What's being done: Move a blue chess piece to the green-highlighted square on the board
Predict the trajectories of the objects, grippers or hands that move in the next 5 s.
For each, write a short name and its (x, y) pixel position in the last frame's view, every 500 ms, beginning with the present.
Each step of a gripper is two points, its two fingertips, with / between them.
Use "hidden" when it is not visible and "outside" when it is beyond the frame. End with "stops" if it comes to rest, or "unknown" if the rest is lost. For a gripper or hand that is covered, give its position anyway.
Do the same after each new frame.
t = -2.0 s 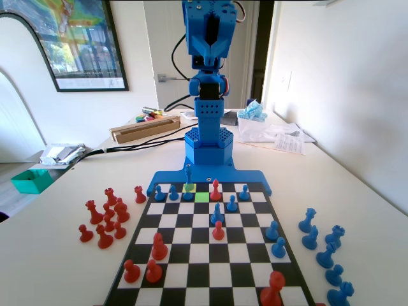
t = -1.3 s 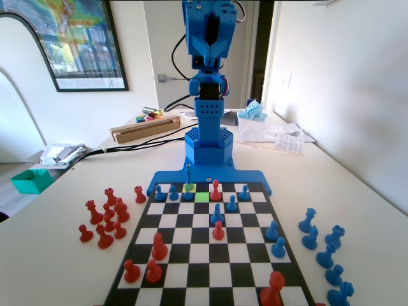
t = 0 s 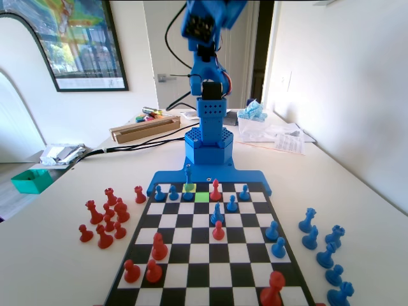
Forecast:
gripper: (221, 41)/(221, 41) (216, 77)/(216, 77) (212, 117)/(212, 117) (204, 128)/(204, 128) (198, 140)/(198, 140) (185, 156)/(187, 154) (186, 163)/(192, 158) (187, 170)/(193, 165) (186, 177)/(192, 172) (184, 183)/(191, 177) (188, 187)/(194, 182)

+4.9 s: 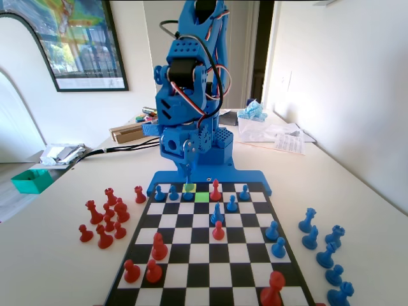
blue chess king: (189, 179) (189, 179) (190, 178) (197, 177) (204, 179) (205, 184) (203, 187) stops
gripper: (186, 187)/(193, 182) (189, 190)/(194, 185) (190, 189)/(191, 188) (198, 186)/(199, 185) (205, 191)/(206, 190) (204, 196)/(206, 194) (203, 199)/(205, 197) (203, 198)/(205, 197) (201, 196)/(206, 191) (197, 190)/(203, 185) (197, 155)/(197, 155)

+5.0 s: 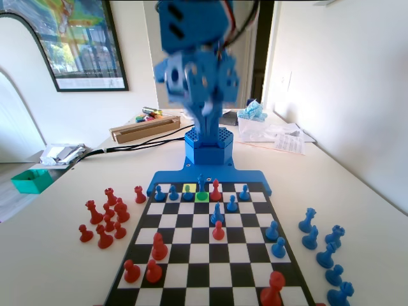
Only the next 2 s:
gripper: (197, 155)/(197, 155) (198, 96)/(198, 96) (206, 96)/(206, 96) (206, 83)/(206, 83) (205, 83)/(205, 83)

